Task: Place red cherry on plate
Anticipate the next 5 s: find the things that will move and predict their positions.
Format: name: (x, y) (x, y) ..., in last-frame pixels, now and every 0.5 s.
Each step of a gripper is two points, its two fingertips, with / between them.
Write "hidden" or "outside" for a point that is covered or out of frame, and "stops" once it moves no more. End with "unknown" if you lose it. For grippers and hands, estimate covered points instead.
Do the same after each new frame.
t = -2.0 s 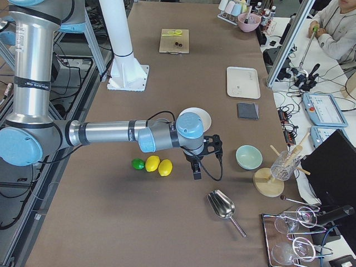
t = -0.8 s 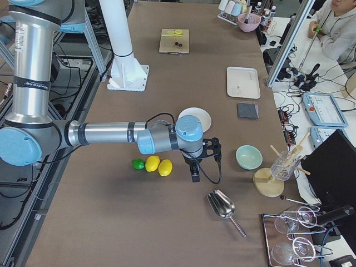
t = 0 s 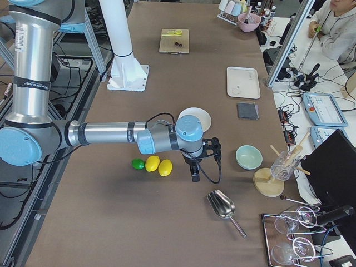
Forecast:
round white plate: (195, 120) (195, 120) (195, 120) (195, 120) (195, 120) (195, 120) (195, 120) (195, 120) (195, 120) (195, 120) (197, 107)
robot's right gripper: (193, 158)/(196, 177) (194, 158)/(196, 177) (194, 156)/(197, 175) (194, 153)/(198, 172) (197, 143)/(199, 160) (196, 129)/(197, 145) (199, 128)/(199, 140) (198, 128)/(199, 139) (197, 128)/(197, 138) (195, 131)/(196, 136) (197, 128)/(197, 129)

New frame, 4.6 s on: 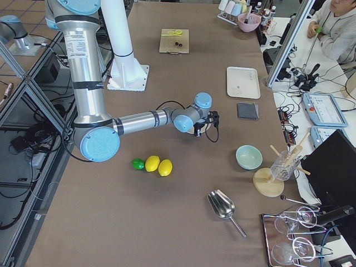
round white plate: (195, 120) (198, 103) (200, 87) (192, 79) (186, 77) (184, 77) (182, 77) stops
robot's left gripper: outside outside (193, 6)/(192, 11) (188, 23)/(186, 28) (185, 37)/(183, 42) (183, 41)/(181, 45) (182, 43)/(181, 44) (182, 43)/(182, 44) (185, 52)/(185, 53) (182, 65)/(181, 66) (180, 75)/(180, 76)
robot's right gripper: (195, 132)/(196, 136) (198, 122)/(199, 123) (198, 96)/(198, 97) (190, 86)/(190, 87) (185, 85)/(184, 86) (182, 83)/(182, 84) (181, 82)/(181, 82) (179, 81)/(179, 83) (183, 74)/(181, 83) (193, 78)/(192, 91) (194, 89)/(194, 103)

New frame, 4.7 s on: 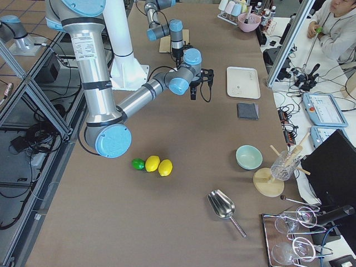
robot's left gripper: (180, 72)/(180, 72) (181, 77)/(181, 78) (188, 63)/(187, 68) (200, 39)/(197, 45) (203, 14)/(199, 19) (198, 2)/(194, 7) outside/(193, 3) stops
robot's right gripper: (194, 85)/(193, 98) (193, 94)/(194, 107) (195, 102)/(196, 116) (199, 115)/(201, 129) (202, 133)/(205, 148) (201, 144)/(205, 160) (201, 147)/(205, 164) (199, 151)/(202, 168) stops

